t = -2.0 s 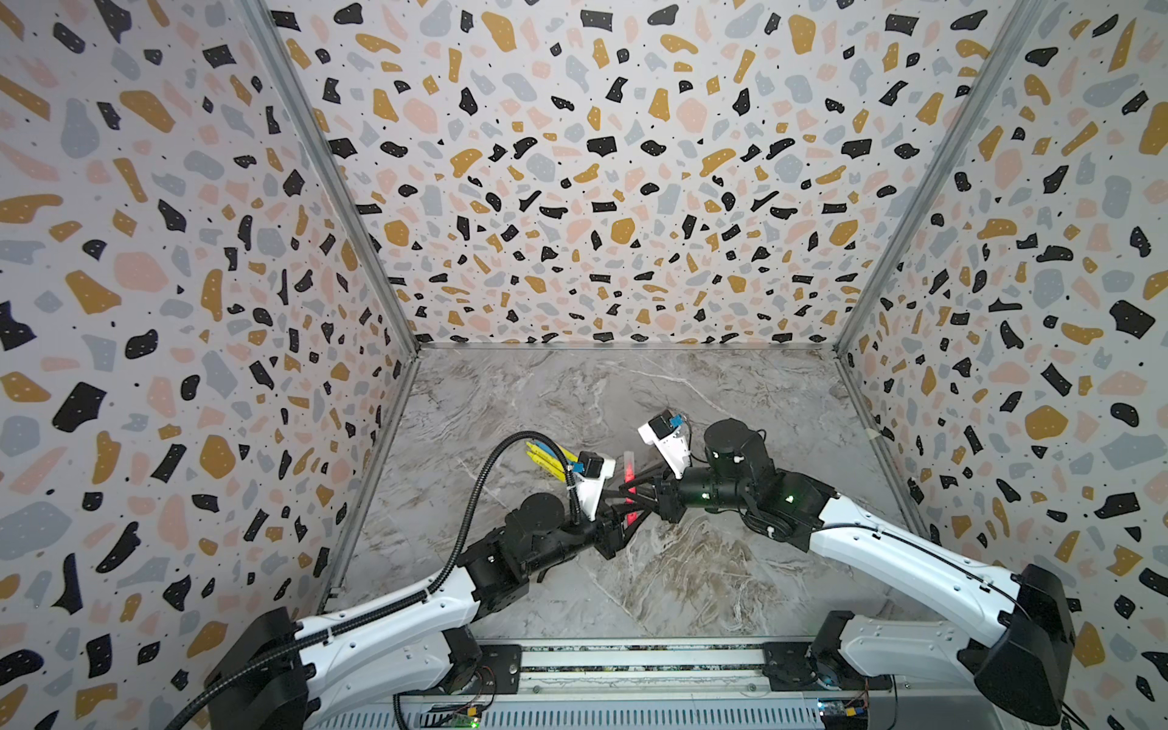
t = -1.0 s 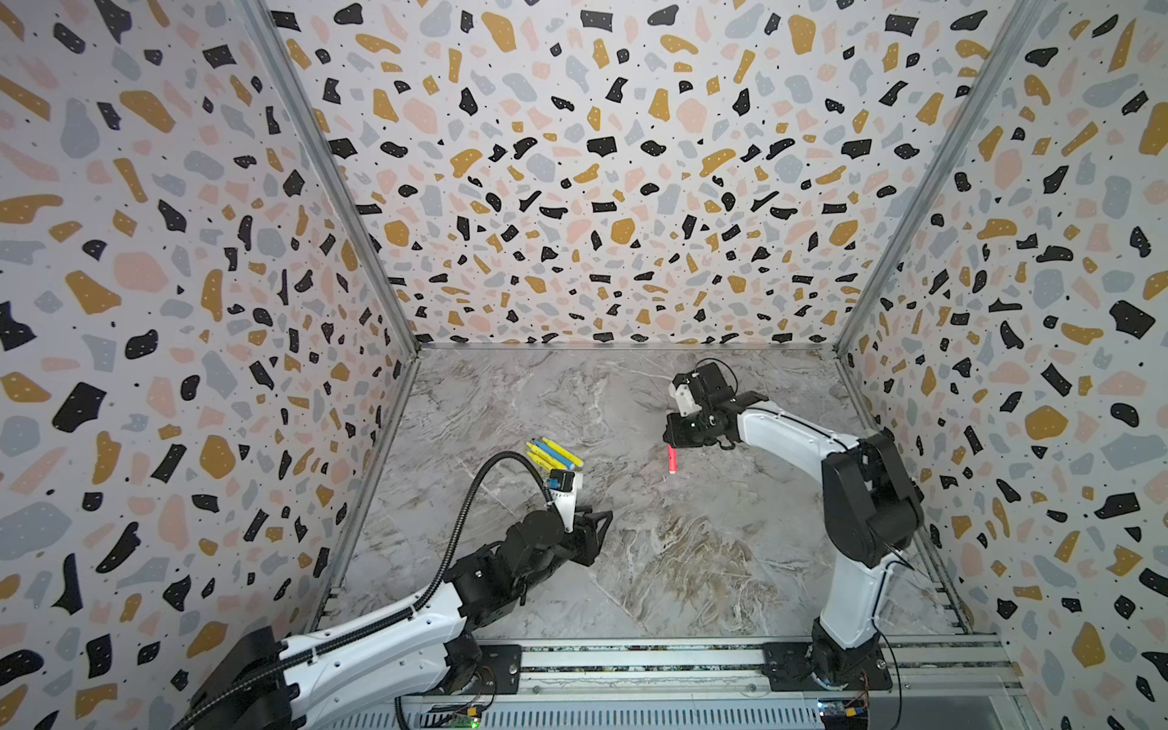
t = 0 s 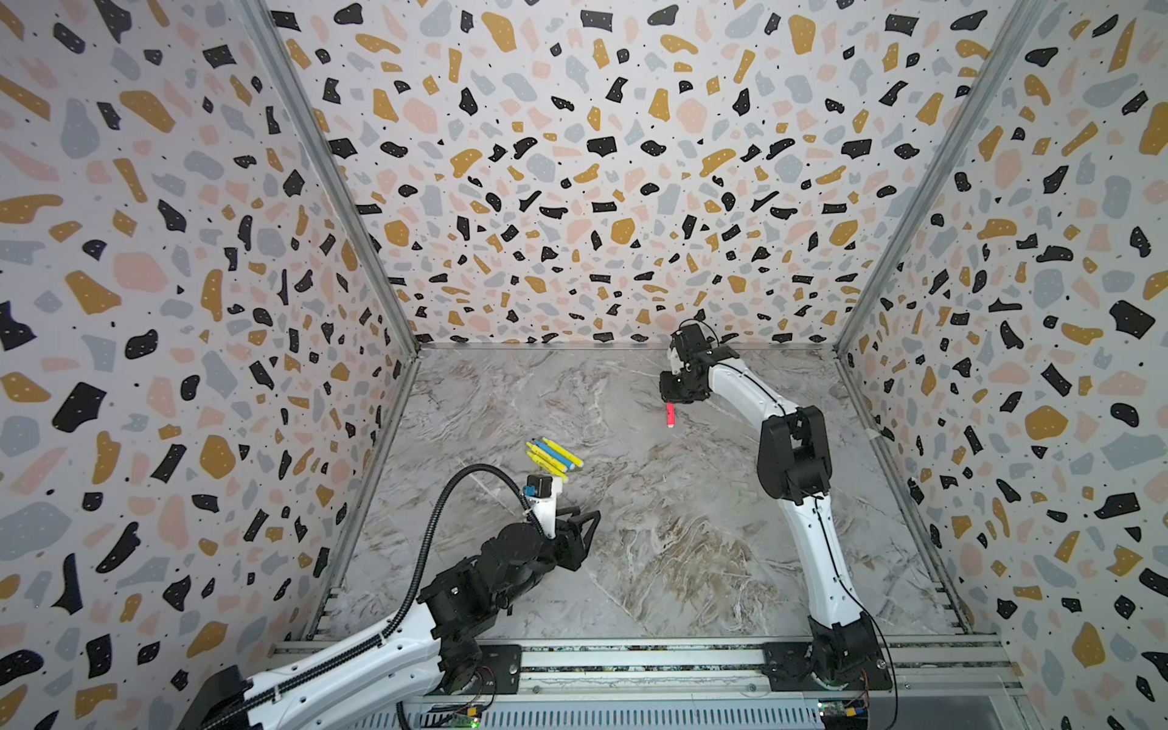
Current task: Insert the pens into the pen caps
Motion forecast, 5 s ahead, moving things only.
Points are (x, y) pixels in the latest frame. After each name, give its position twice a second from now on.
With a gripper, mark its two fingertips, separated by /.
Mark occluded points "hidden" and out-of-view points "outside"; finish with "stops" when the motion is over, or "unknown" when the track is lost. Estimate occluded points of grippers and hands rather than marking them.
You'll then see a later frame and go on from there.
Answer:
yellow highlighter pen: (546, 465) (546, 465) hidden hidden hidden hidden hidden hidden hidden hidden (591, 502)
robot's left gripper: (582, 510)/(599, 514) (573, 510)/(591, 514) (548, 491)/(569, 486) (541, 475)/(560, 464) (540, 469)/(558, 455) (542, 474)/(556, 461) (543, 480)/(556, 467) (546, 478)/(554, 469) (547, 481)/(549, 478) (554, 502)/(556, 500) (583, 518)/(586, 517)
robot's right gripper: (664, 396)/(669, 396) (666, 397)/(679, 397) (678, 359)/(692, 360) (683, 399)/(696, 399) (685, 413)/(699, 414) (686, 417)/(698, 418) (686, 424)/(699, 425) (689, 419)/(702, 420) (693, 414)/(705, 415) (694, 421)/(706, 422) (674, 467)/(683, 467)

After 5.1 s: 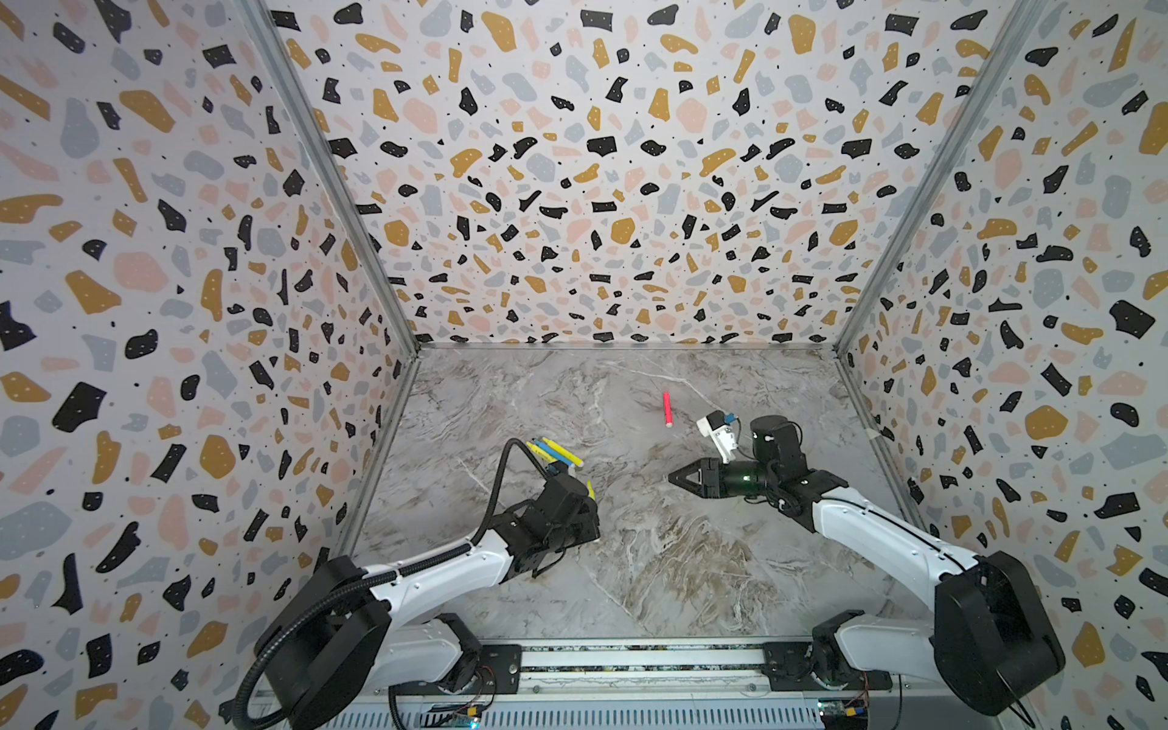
yellow highlighter pen: (591, 502) (620, 499) (632, 496) (637, 498) (639, 497) (639, 495) (640, 496) (640, 499) (634, 501) (622, 509) (616, 509)
robot's left gripper: (595, 518)/(598, 517) (622, 506)/(625, 506) (635, 508)/(638, 508) (640, 509)/(642, 509) (638, 512)/(650, 513) (651, 510)/(661, 512) (649, 503)/(656, 503) (651, 499)/(655, 499) (645, 510)/(648, 511) (631, 516)/(635, 519) (620, 518)/(623, 520)
robot's right gripper: (669, 478)/(677, 478) (646, 490)/(652, 490) (633, 486)/(639, 485) (632, 485)/(635, 485) (631, 484)/(633, 484) (632, 480)/(634, 480) (633, 482)/(635, 482) (634, 481)/(636, 481) (664, 453)/(672, 453) (707, 457)/(720, 459) (732, 475)/(746, 478)

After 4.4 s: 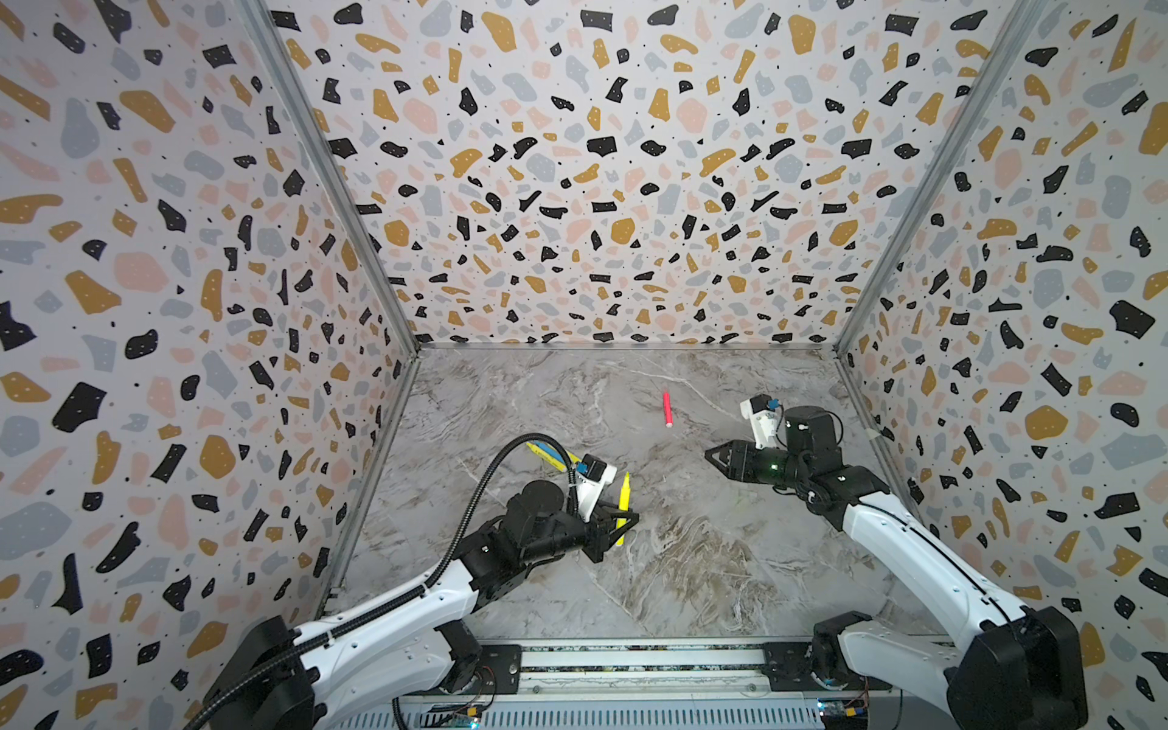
translucent pen cap: (745, 496) hidden hidden hidden hidden hidden hidden hidden hidden hidden (695, 454)
robot's right gripper: (705, 454)/(718, 456) (728, 472)/(744, 475) (744, 500)/(757, 502) (739, 506)/(750, 508) (738, 501)/(750, 503) (739, 503)/(750, 505) (739, 502)/(748, 504) (738, 502)/(747, 503) (737, 502)/(743, 503) (729, 494)/(734, 495) (695, 449)/(698, 448)

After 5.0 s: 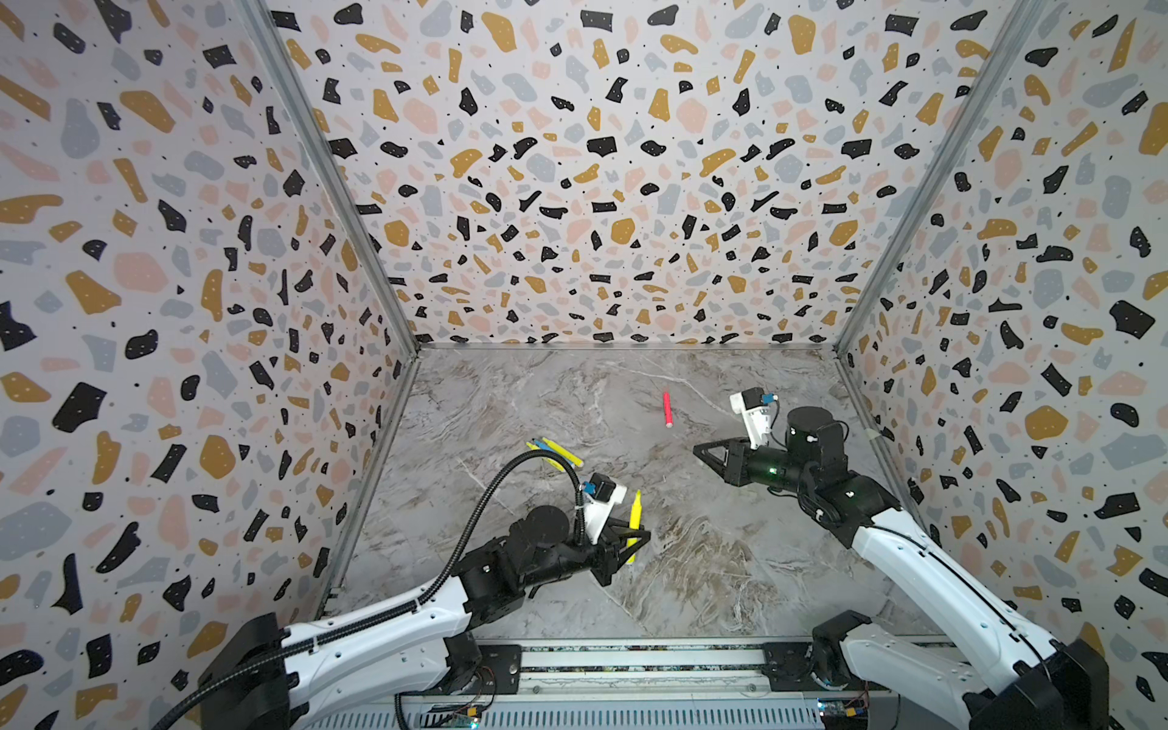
yellow highlighter pen: (633, 527) (653, 526) (672, 526) (672, 526) (675, 527) (675, 527) (671, 525) stops
translucent pen cap: (695, 454) (683, 457) (671, 460) (670, 468) (672, 479) (673, 489) stops
robot's left gripper: (645, 532)/(649, 535) (677, 542)/(679, 546) (687, 532)/(690, 535) (687, 532)/(690, 535) (689, 531)/(691, 534) (688, 530)/(691, 533) (688, 528)/(691, 532) (679, 526)/(682, 530) stops
robot's right gripper: (695, 449)/(698, 448) (683, 447)/(685, 446) (672, 453)/(672, 452) (671, 461)/(671, 460) (672, 474)/(672, 472) (672, 483)/(672, 480) (682, 472)/(684, 461) (663, 448)/(674, 441) (656, 462)/(666, 456) (655, 468)/(662, 463) (653, 474)/(656, 472)

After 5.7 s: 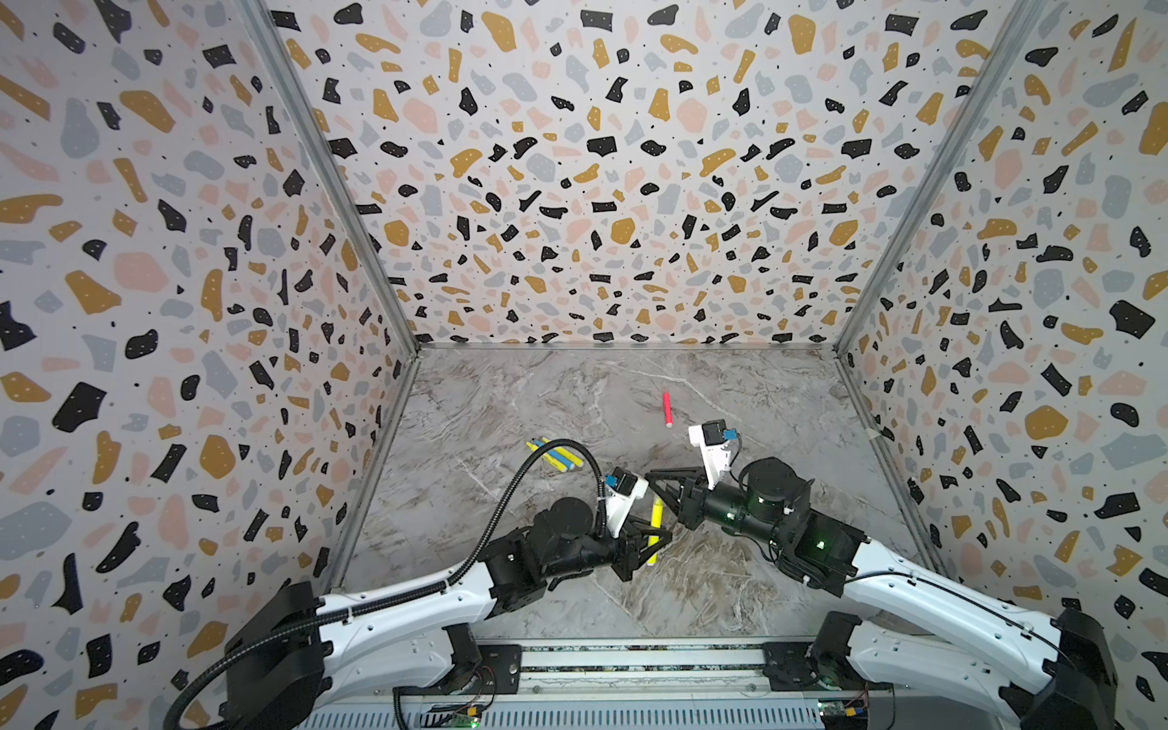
yellow highlighter pen: (655, 529) (642, 529) (639, 531) (633, 529) (635, 529) (632, 513) (631, 495) (639, 496) (641, 496) (642, 492) (646, 485)
translucent pen cap: (659, 495) (646, 495) (645, 496) (641, 495) (641, 496) (636, 479) (633, 460) (641, 462) (642, 462) (644, 458) (650, 451)
robot's left gripper: (665, 527)/(668, 530) (654, 526)/(657, 529) (649, 527)/(651, 530) (642, 526)/(645, 529) (645, 527)/(647, 530) (635, 489)/(638, 491) (643, 494)/(646, 497) (649, 496)/(652, 499) stops
robot's right gripper: (645, 482)/(648, 480) (633, 482)/(637, 480) (631, 483)/(634, 481) (629, 483)/(633, 482) (628, 484)/(631, 482) (637, 504)/(645, 493) (659, 498)/(663, 485) (648, 489)/(653, 477) (633, 494)/(637, 485) (633, 489)/(635, 485) (641, 475)/(644, 472)

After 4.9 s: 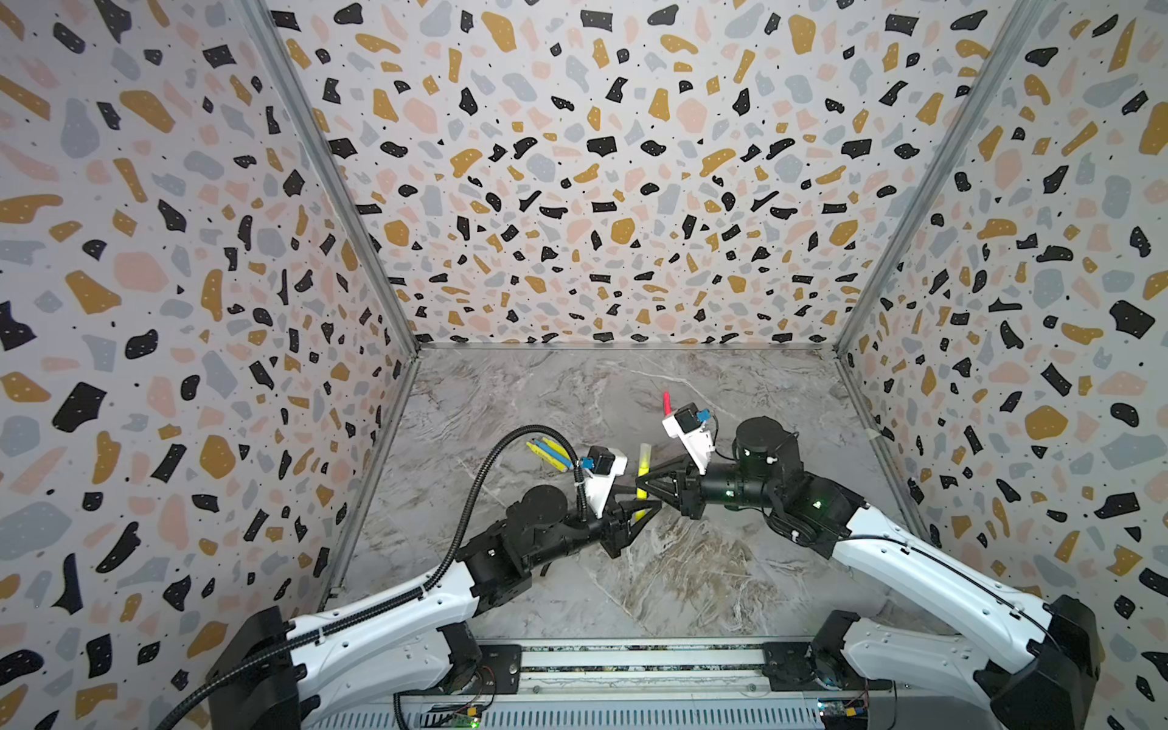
yellow highlighter pen: (642, 489) (674, 465) (684, 444) (682, 423) (682, 409) stops
translucent pen cap: (646, 454) (677, 433) hidden hidden hidden hidden hidden hidden hidden (672, 389) (672, 389)
robot's left gripper: (648, 493)/(658, 504) (602, 485)/(618, 492) (573, 490)/(590, 493) (565, 495)/(582, 497) (562, 495)/(579, 497) (560, 497)/(577, 499) (557, 496)/(574, 498) (554, 495)/(573, 497) (548, 487)/(568, 484) (542, 470)/(558, 462) (541, 470)/(553, 461)
robot's right gripper: (638, 480)/(640, 477) (676, 447)/(680, 447) (684, 442)/(689, 442) (676, 410)/(681, 410) (676, 395)/(681, 395) (673, 397)/(677, 397) (667, 396)/(676, 397) (676, 390)/(687, 391) (686, 388)/(701, 388) (706, 428)/(722, 426) (719, 454)/(735, 452)

